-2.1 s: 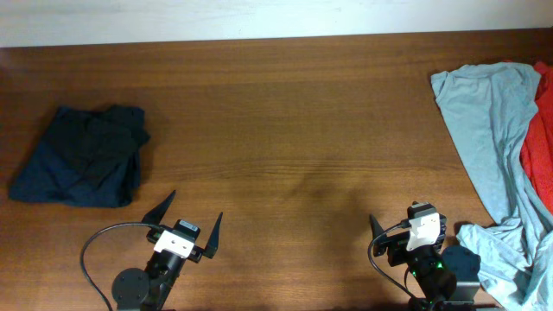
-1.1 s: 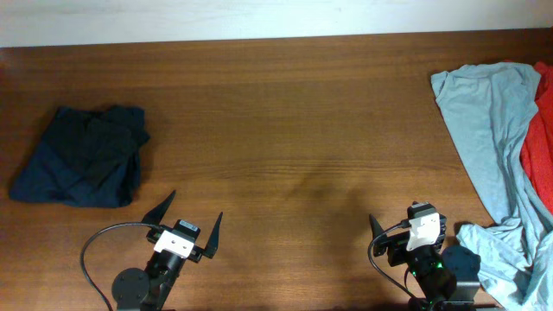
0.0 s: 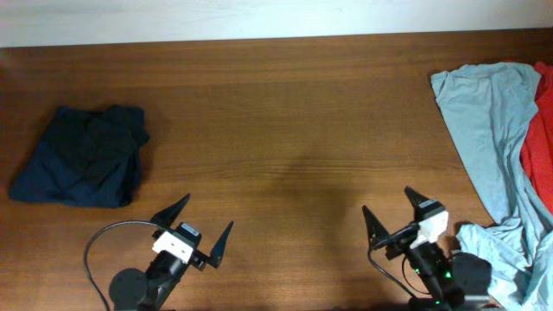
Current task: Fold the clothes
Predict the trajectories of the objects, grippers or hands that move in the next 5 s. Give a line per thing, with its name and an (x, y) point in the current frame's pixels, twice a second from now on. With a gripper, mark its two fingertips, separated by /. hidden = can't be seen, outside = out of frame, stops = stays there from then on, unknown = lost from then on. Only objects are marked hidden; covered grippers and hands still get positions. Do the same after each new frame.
light blue t-shirt: (505, 173) (505, 173) (505, 173) (505, 173) (479, 167) (437, 158) (409, 152) (391, 148) (373, 145) stops
robot's left gripper: (189, 197)/(229, 223) (156, 163)/(205, 179) (173, 146)/(214, 155) (175, 149)/(216, 158) (175, 147)/(215, 157) (174, 143)/(215, 153) (175, 143)/(215, 153) (178, 145)/(217, 153) (198, 152)/(234, 160) stops
robot's right gripper: (366, 207)/(406, 188) (376, 179)/(416, 171) (402, 168)/(441, 186) (472, 214)/(499, 249) (463, 238)/(464, 240) (360, 170)/(360, 170) (254, 149)/(274, 152) (313, 176)/(338, 178) (313, 195)/(340, 193) (320, 207)/(344, 203) (309, 210)/(325, 200)

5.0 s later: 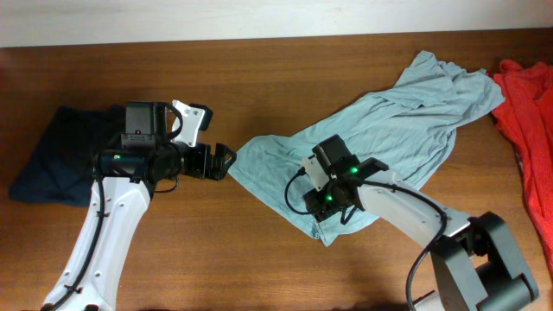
light blue t-shirt: (373, 145) (373, 144) (387, 145) (391, 147) (393, 150) (394, 150) (384, 148) (371, 145) (363, 143) (363, 143) (360, 137)
robot's left gripper: (198, 148)/(234, 157) (198, 149)/(234, 157) (198, 147)/(234, 155) (246, 159)/(278, 182) (251, 190)/(274, 205) (273, 202)/(281, 211) (259, 181)/(259, 181) (214, 160)/(214, 160) (199, 155)/(199, 155) stops
robot's right gripper: (309, 210)/(325, 200) (366, 209)/(366, 209) (478, 222)/(478, 222) (468, 212)/(492, 236) (426, 205)/(456, 228) (407, 197)/(440, 218) (416, 192)/(447, 219) (397, 213)/(427, 235) (376, 234)/(404, 248) (363, 253)/(383, 265) (368, 253)/(368, 254)

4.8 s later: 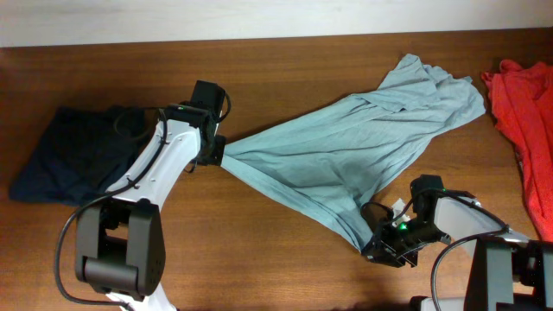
light blue t-shirt: (363, 143) (356, 128) (273, 106) (277, 126) (288, 137) (309, 129) (307, 160) (302, 180) (302, 180) (302, 180) (281, 171)
robot's left gripper: (199, 156)/(199, 156) (185, 108)/(185, 108) (26, 74)/(26, 74) outside (43, 21)/(43, 21) outside outside (112, 21)/(168, 33) (180, 134)/(208, 136) (204, 166)/(216, 167) (179, 141)/(179, 141)
robot's right gripper: (363, 254)/(370, 259) (388, 189)/(389, 189) (542, 91)/(542, 91) outside outside (501, 22)/(501, 22) (443, 4)/(482, 18) (448, 42)/(487, 56) (425, 62)/(465, 73) (424, 65)/(464, 76) (409, 96)/(445, 107)

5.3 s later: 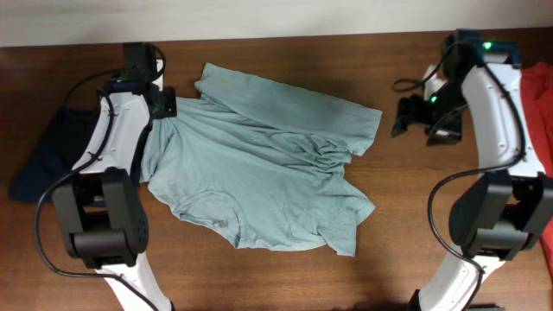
light blue t-shirt: (259, 162) (260, 163) (261, 164) (261, 164) (261, 164) (260, 165) (257, 168) (255, 171) (254, 171) (272, 170) (295, 169)
robot's left gripper: (157, 106)/(157, 106) (153, 104)/(159, 104) (144, 105)/(170, 103) (210, 129)/(235, 133) (279, 190)/(300, 205) (301, 238)/(316, 264) (296, 237)/(298, 245) (273, 268)/(273, 268) (271, 276)/(271, 276) (260, 271)/(260, 271) (247, 267)/(247, 267)
robot's right gripper: (390, 137)/(423, 145) (331, 198)/(355, 192) (342, 224)/(356, 221) (351, 149)/(382, 148) (377, 132)/(407, 142) (377, 122)/(406, 134) (378, 110)/(403, 124) (369, 128)/(391, 139) (355, 128)/(365, 133) (430, 140)/(430, 140) (488, 164)/(488, 164)

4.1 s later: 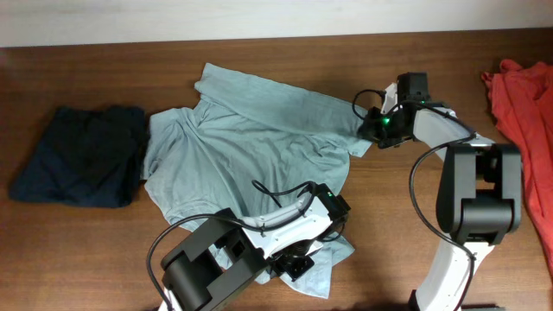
light blue t-shirt: (254, 171) (277, 170) (300, 169) (318, 168) (318, 168) (315, 167) (300, 159) (289, 151) (289, 151) (296, 152) (313, 154)
robot's left gripper: (270, 276)/(270, 276) (257, 269)/(257, 269) (246, 267)/(246, 267) (236, 255)/(243, 264) (234, 150)/(234, 150) (236, 129)/(236, 129) (204, 85)/(204, 85) (182, 70)/(200, 71) (197, 84)/(208, 84) (207, 94)/(221, 96) (202, 101)/(223, 104)
robot's right gripper: (359, 131)/(363, 133) (444, 144)/(444, 145) (500, 161)/(500, 161) (495, 130)/(511, 150) (426, 114)/(444, 126) (412, 119)/(429, 131) (390, 123)/(409, 132) (393, 133)/(416, 140) (368, 111)/(369, 111) (403, 118)/(404, 118) (426, 118)/(437, 127)

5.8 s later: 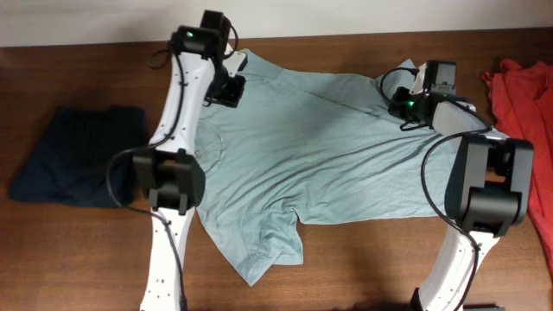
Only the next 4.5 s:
light blue t-shirt: (313, 154) (314, 149) (306, 140) (299, 136) stops
robot's left gripper: (228, 102)/(237, 104) (237, 91)/(237, 91) (189, 75)/(217, 78) (176, 59)/(208, 64) (174, 130)/(213, 141) (215, 229)/(243, 234) (227, 243)/(247, 244) (212, 242)/(225, 239) (223, 249)/(246, 246) (222, 246)/(245, 243)
robot's right gripper: (389, 105)/(394, 107) (399, 82)/(409, 85) (395, 119)/(420, 129) (394, 128)/(421, 139) (394, 137)/(421, 148) (394, 142)/(424, 154) (397, 145)/(429, 157) (407, 166)/(439, 181) (416, 184)/(438, 206) (418, 202)/(418, 202)

